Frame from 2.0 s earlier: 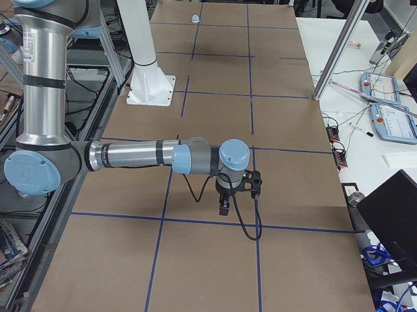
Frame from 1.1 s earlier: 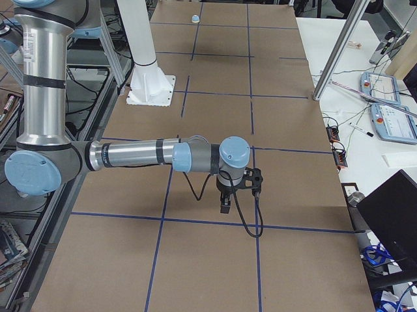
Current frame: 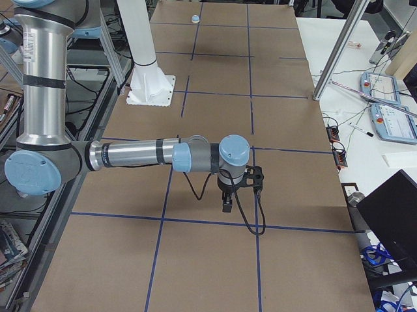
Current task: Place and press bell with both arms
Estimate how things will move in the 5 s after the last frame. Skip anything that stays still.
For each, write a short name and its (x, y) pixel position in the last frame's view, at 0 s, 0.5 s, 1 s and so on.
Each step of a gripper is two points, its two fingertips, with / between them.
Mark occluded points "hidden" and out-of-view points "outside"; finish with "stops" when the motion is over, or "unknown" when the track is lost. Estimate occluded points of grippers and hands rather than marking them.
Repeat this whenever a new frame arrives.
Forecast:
small blue and white bell: (195, 19) (195, 19) (195, 19) (195, 19) (195, 19) (195, 19) (195, 19) (195, 19) (203, 24) (215, 33) (227, 42)
robot's left gripper: (235, 2)/(234, 6) (223, 8)/(222, 12) (206, 9)/(205, 14) (199, 14)/(197, 19) (196, 16)/(194, 21) (198, 18)/(196, 23) (198, 19)/(196, 24) (198, 20)/(196, 25) (198, 22)/(196, 25) (207, 27)/(206, 29) (225, 40)/(224, 42)

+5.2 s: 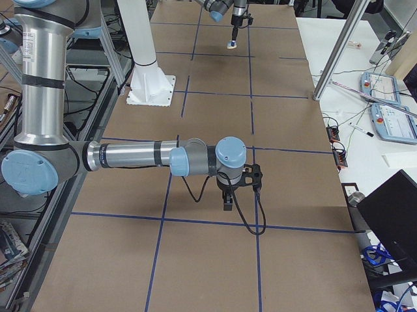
small blue and white bell: (231, 45) (236, 60) (240, 72) (241, 80) (242, 87) (242, 92) stops
robot's left gripper: (232, 46)/(232, 48) (240, 64)/(240, 67) (244, 83)/(245, 88) (242, 88)/(244, 94) (243, 87)/(245, 95) (250, 79)/(254, 86) (254, 55)/(259, 59) (245, 36)/(248, 39) (239, 31)/(242, 33) stops
robot's right gripper: (227, 183)/(227, 205) (228, 182)/(228, 204) (228, 182)/(228, 204) (227, 181)/(228, 203) (227, 180)/(228, 202) (233, 169)/(235, 190) (248, 128)/(247, 146) (246, 96)/(243, 108) (242, 88)/(241, 92) (241, 88)/(241, 88) (242, 88)/(242, 88)

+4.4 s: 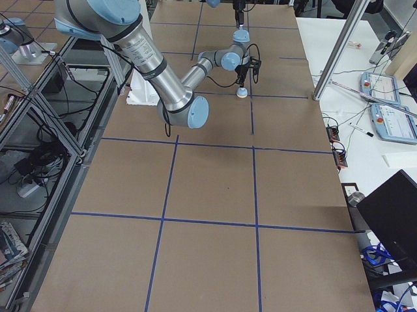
robot's left gripper: (238, 31)/(241, 33) (238, 30)/(240, 33) (238, 30)/(240, 33) (238, 30)/(240, 32) (238, 30)/(240, 33) (244, 25)/(243, 29) (250, 9)/(247, 14) outside/(241, 2) outside/(230, 2) outside/(227, 1) outside/(227, 1)
robot's right gripper: (241, 87)/(241, 87) (242, 88)/(242, 88) (242, 90)/(242, 90) (243, 86)/(243, 86) (248, 87)/(248, 87) (255, 118)/(254, 123) (248, 162)/(247, 183) (234, 188)/(236, 212) (217, 197)/(219, 221) (200, 201)/(202, 224) (201, 200)/(202, 223)

